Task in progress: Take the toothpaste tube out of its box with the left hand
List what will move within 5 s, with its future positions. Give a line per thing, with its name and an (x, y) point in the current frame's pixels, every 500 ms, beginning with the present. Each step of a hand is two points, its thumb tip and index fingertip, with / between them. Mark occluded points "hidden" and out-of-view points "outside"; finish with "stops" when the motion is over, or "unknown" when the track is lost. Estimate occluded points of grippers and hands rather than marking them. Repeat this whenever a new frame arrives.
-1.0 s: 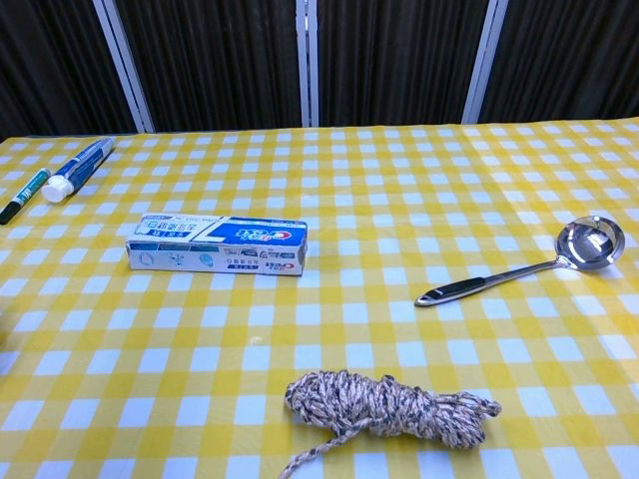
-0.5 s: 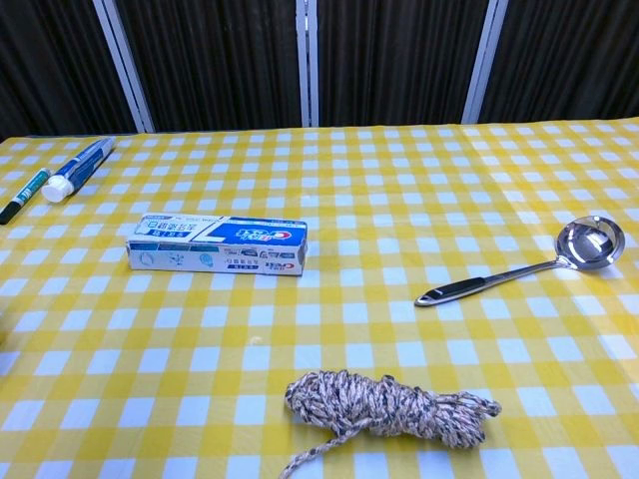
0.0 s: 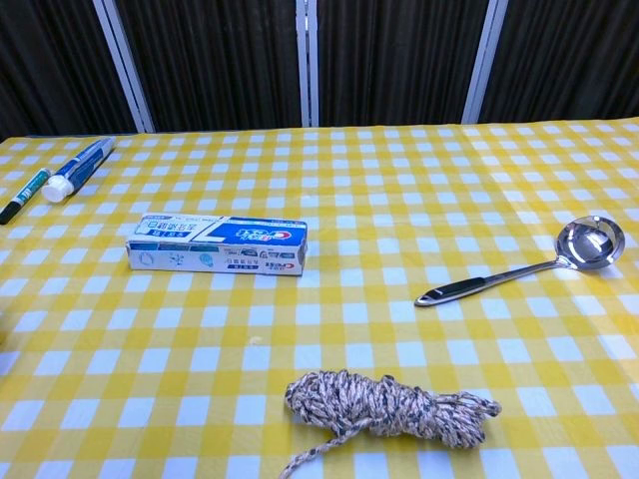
blue and white toothpaste box: (217, 244) (217, 244) (217, 244) (217, 244) (216, 245) (216, 246) (228, 222) (271, 152) (301, 81) (298, 50) (284, 51)
toothpaste tube with white cap: hidden hidden hidden hidden hidden hidden hidden hidden hidden (240, 179) (228, 256)
five-fingered robot hand: outside (57, 209)/(109, 112) (163, 226)/(212, 159) (210, 253)/(251, 192) (236, 268)/(272, 211) (245, 272)/(271, 222) (253, 242)/(276, 195) (291, 173)/(309, 110) (318, 95)/(324, 29) (314, 56)/(315, 0) (296, 61)/(300, 0)

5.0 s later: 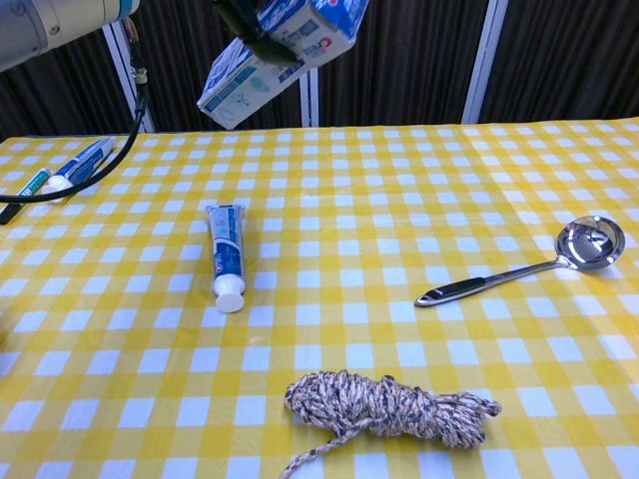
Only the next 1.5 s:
blue and white toothpaste box: (284, 51) (216, 167) (277, 219) (319, 203)
five-fingered robot hand: (296, 61)/(300, 0) (215, 186)/(252, 119) (136, 195)/(183, 79) outside

